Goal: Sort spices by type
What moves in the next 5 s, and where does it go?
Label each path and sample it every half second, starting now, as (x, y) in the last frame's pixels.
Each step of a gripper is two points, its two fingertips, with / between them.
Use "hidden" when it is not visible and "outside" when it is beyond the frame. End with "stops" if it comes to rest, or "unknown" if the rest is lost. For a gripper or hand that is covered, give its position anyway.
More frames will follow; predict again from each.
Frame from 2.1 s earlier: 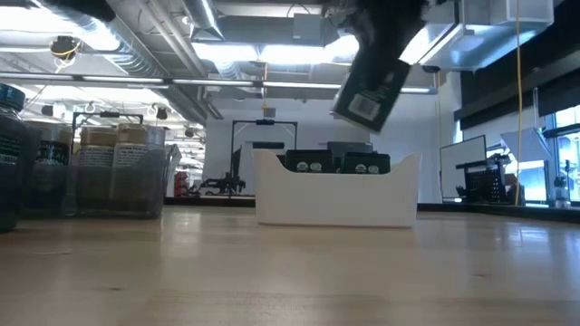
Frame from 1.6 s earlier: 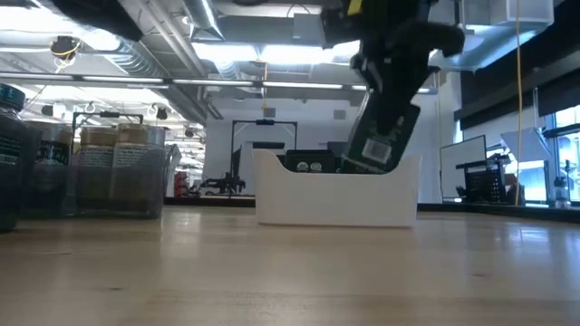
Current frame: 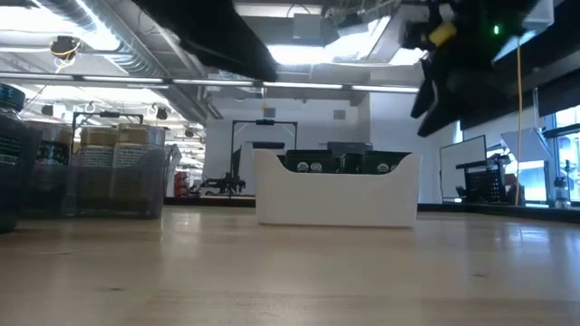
white plastic bin: (337, 190) (337, 190) (337, 190) (329, 190) (321, 190) (316, 190) stops
dark green spice tin: (386, 185) (386, 185) (386, 185) (378, 185) (369, 185) (363, 185) (359, 185) stops
dark green spice tin: (309, 183) (309, 183) (309, 183) (302, 184) (296, 184) (291, 185) stops
dark green spice tin: (365, 185) (365, 185) (365, 185) (360, 185) (354, 185) (350, 185) stops
robot's left gripper: (273, 77)/(272, 66) (316, 140)/(317, 139) (319, 164)/(319, 164) (310, 172)/(311, 172) (309, 175)/(310, 176) (305, 186)/(305, 186) (300, 138)/(300, 139) (225, 66)/(225, 66) (194, 87)/(205, 91) (148, 120)/(171, 130) (129, 133)/(152, 147)
robot's right gripper: (418, 133)/(412, 116) (419, 147)/(418, 131) (416, 145)/(415, 129) (412, 143)/(411, 126) (410, 142)/(410, 126) (410, 142)/(409, 126) (408, 141)/(408, 125) (406, 139)/(405, 122) (414, 156)/(412, 137) (426, 179)/(426, 160) (416, 185)/(416, 168)

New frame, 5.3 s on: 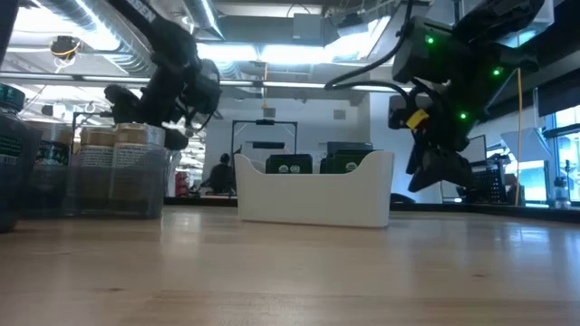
dark green spice tin: hidden hidden hidden hidden hidden hidden (184, 150) (231, 103) (264, 92) (284, 105) (281, 144)
robot's left gripper: (120, 141)/(141, 159) (108, 150)/(129, 169) (106, 153)/(127, 172) (104, 165)/(123, 185) (118, 187)/(139, 202) (141, 198)/(148, 203) (173, 171)/(180, 174) (255, 105)/(259, 103) (298, 77)/(298, 71) (301, 125)/(297, 126) (290, 163)/(285, 169)
robot's right gripper: (411, 189)/(409, 173) (409, 189)/(408, 173) (405, 188)/(404, 172) (403, 190)/(403, 175) (403, 190)/(403, 175) (404, 190)/(403, 175) (403, 190)/(402, 175) (399, 190)/(398, 175) (393, 194)/(391, 181) stops

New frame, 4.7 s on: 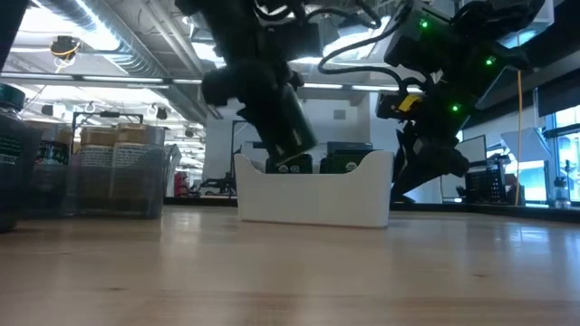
dark green spice tin: (285, 126) (279, 157) (271, 185) stops
robot's left gripper: (300, 145)/(295, 150) (286, 165)/(283, 171) (290, 137)/(286, 142) (276, 93)/(273, 91) (246, 84)/(245, 82) (202, 87)/(202, 87) (180, 71)/(180, 71) (152, 58)/(152, 58) (141, 64)/(141, 64) stops
robot's right gripper: (393, 194)/(390, 181) (390, 192)/(388, 180) (389, 192)/(387, 180) (417, 177)/(409, 165) (441, 97)/(434, 98) (456, 68)/(452, 76) (454, 62)/(453, 63) (452, 55)/(452, 56) (452, 59)/(451, 60) (458, 79)/(458, 80) (458, 79)/(458, 80)

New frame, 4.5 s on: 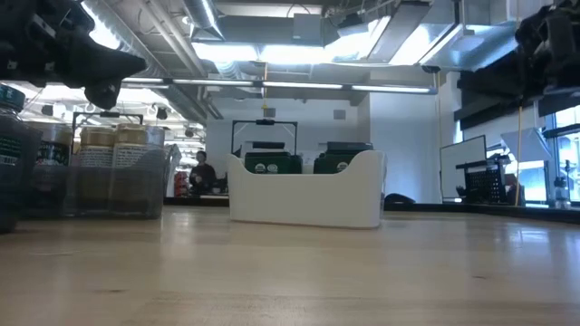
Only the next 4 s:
robot's left gripper: (143, 63)/(143, 63) (143, 66)/(143, 66) (142, 71)/(142, 70) (135, 64)/(134, 63) (134, 75)/(133, 74) stops

